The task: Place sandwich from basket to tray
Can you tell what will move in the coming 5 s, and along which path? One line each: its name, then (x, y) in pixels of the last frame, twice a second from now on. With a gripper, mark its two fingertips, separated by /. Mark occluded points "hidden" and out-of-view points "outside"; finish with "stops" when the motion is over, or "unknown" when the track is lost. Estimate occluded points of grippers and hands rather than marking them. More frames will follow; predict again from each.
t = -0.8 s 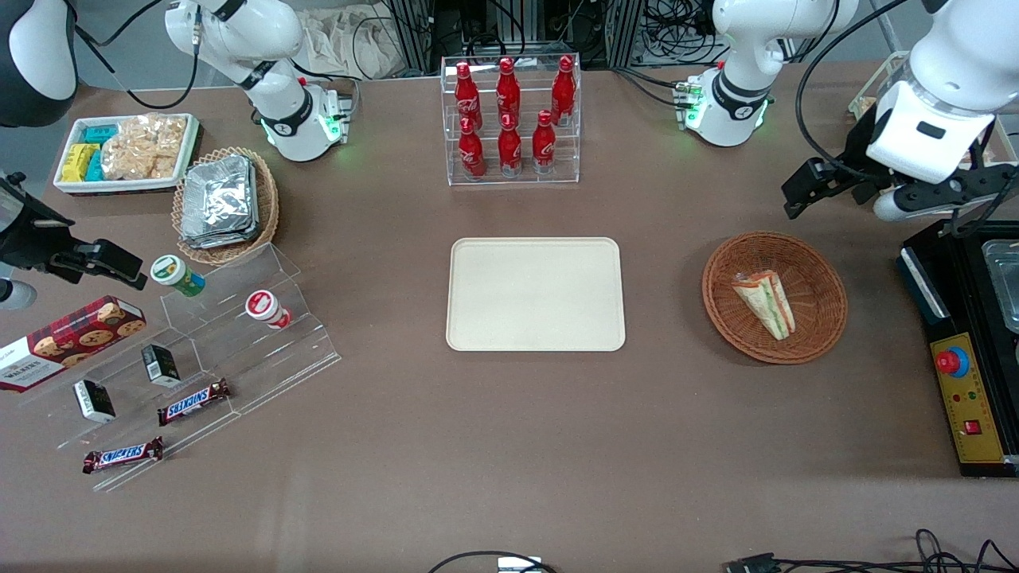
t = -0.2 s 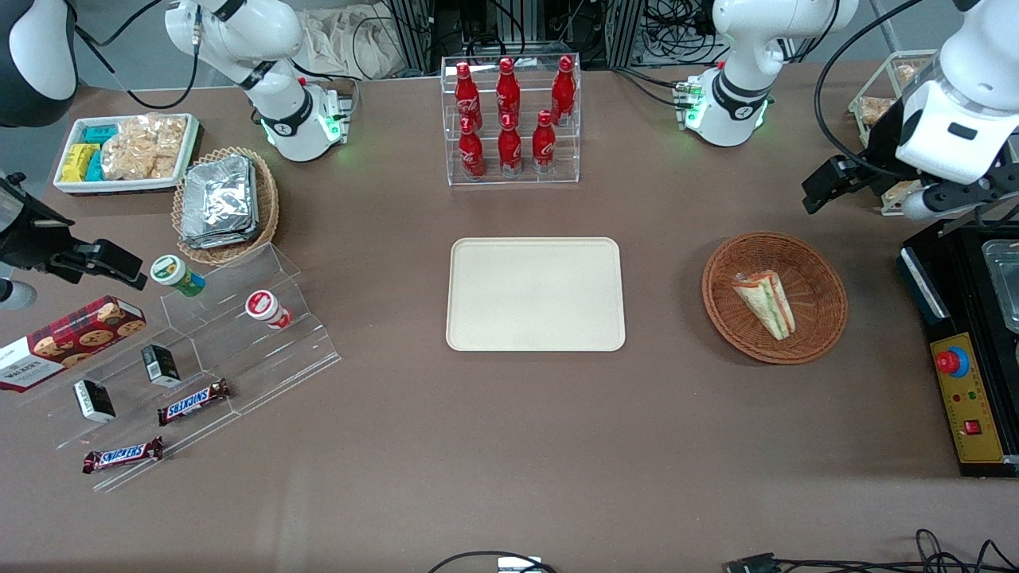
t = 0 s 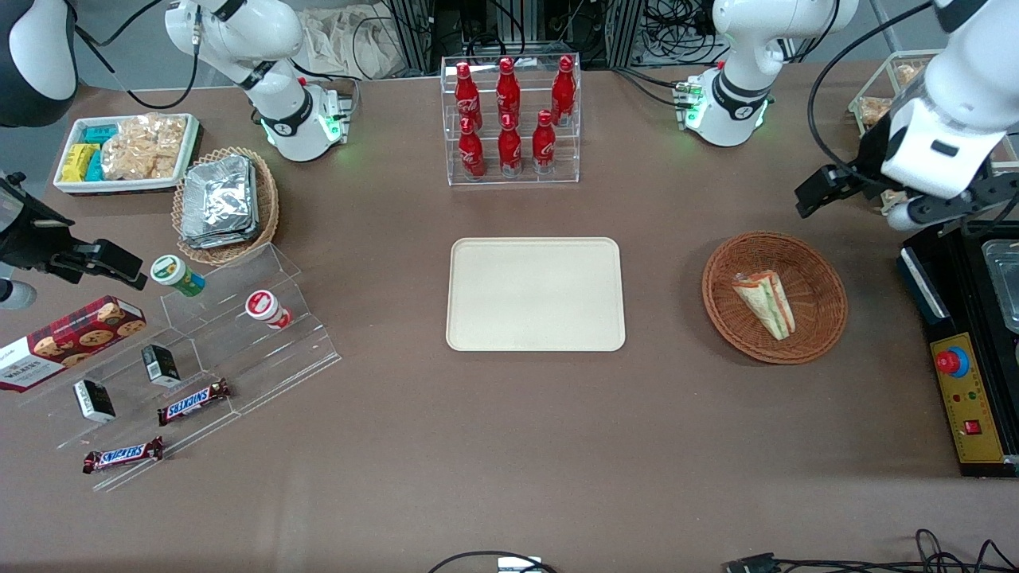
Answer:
wrapped triangular sandwich: (766, 302) (766, 302) (766, 302) (766, 302) (767, 301) (776, 295) (819, 254) (767, 238) (661, 257) hidden hidden
gripper: (801, 213)/(861, 196) (767, 271)/(814, 254) (769, 294)/(810, 278) (762, 306)/(798, 290) (765, 305)/(791, 293) (775, 303)/(782, 299) (825, 257)/(833, 254) (797, 224)/(806, 223) (641, 229)/(649, 229) (604, 289)/(611, 289) (599, 304)/(605, 304)

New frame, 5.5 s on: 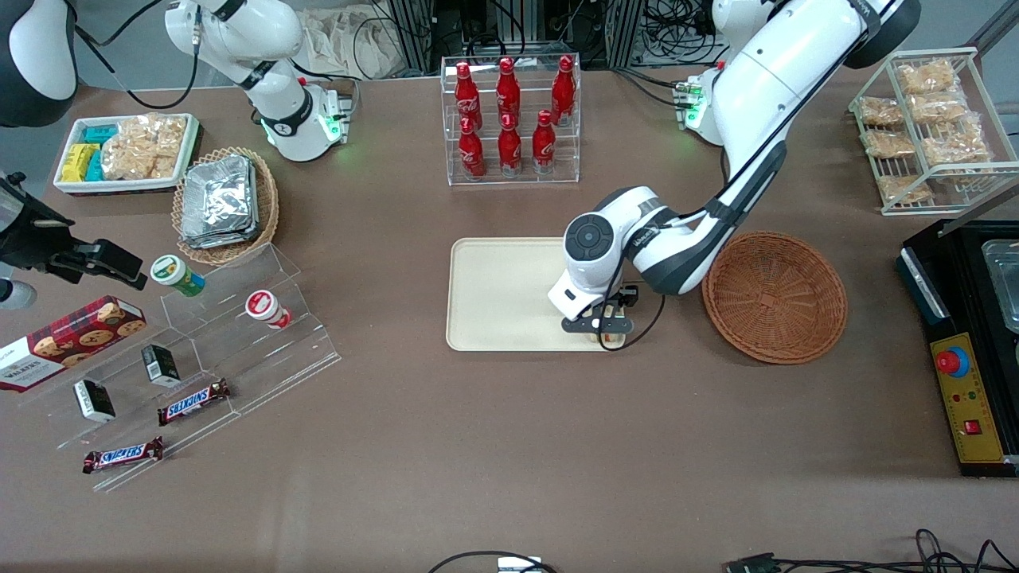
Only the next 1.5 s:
gripper: (589, 306)/(616, 306) (614, 294)/(664, 289) (730, 259)/(791, 254) (804, 249)/(866, 240)

